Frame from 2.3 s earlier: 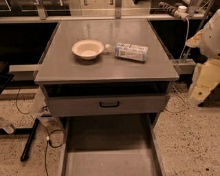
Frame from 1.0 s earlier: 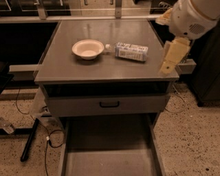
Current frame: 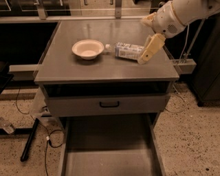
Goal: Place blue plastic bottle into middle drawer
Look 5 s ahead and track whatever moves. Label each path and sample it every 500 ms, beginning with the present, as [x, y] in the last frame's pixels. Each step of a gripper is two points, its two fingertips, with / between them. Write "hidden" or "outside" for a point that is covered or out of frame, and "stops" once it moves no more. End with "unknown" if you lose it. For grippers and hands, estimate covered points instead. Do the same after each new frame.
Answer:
robot gripper with yellow fingers: [140, 63]/[141, 21] [138, 62]/[141, 23] [135, 63]/[140, 26] [135, 64]/[142, 30] [134, 65]/[142, 33] [134, 64]/[141, 37] [134, 59]/[138, 43] [134, 58]/[137, 43] [135, 57]/[137, 44] [135, 57]/[138, 43] [137, 59]/[140, 44]

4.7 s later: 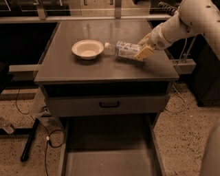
clear plastic bottle with blue label: [127, 51] [130, 53] [136, 60] [144, 79] [144, 103] [142, 120] [138, 125] [131, 137] [127, 143] [123, 148] [121, 150]
robot gripper with yellow fingers: [135, 57]/[139, 43] [139, 62]/[142, 45] [146, 70]/[148, 51] [153, 90]/[155, 70] [153, 114]/[155, 94] [152, 131]/[153, 112] [147, 135]/[149, 117] [140, 146]/[142, 129] [134, 153]/[136, 137] [129, 158]/[132, 143] [127, 159]/[130, 144]

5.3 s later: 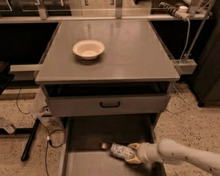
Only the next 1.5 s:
robot gripper with yellow fingers: [125, 160]/[128, 146] [125, 160]/[128, 146] [126, 164]/[130, 142] [126, 169]/[133, 139]

